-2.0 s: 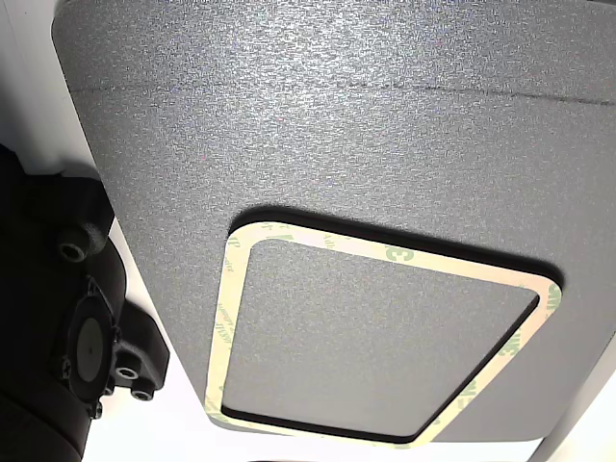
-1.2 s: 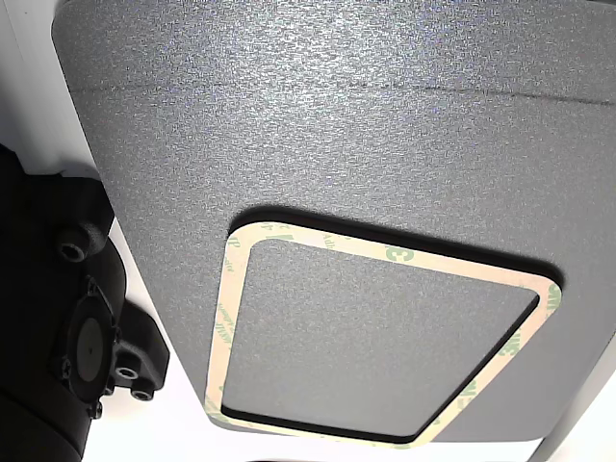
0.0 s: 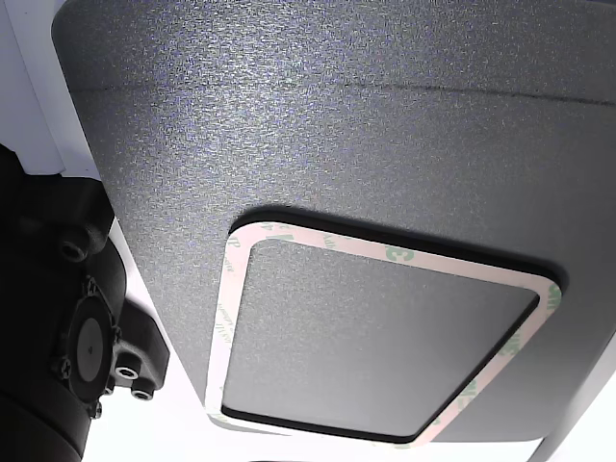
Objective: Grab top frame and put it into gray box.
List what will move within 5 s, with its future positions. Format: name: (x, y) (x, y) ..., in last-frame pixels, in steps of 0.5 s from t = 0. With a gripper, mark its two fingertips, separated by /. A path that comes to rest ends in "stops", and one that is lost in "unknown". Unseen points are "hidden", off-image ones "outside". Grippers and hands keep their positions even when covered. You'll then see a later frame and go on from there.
black robot gripper: outside outside outside (496, 364)/(562, 380) (491, 355)/(551, 368) (487, 346)/(541, 356) (490, 338)/(533, 346) (499, 335)/(530, 342) outside outside outside

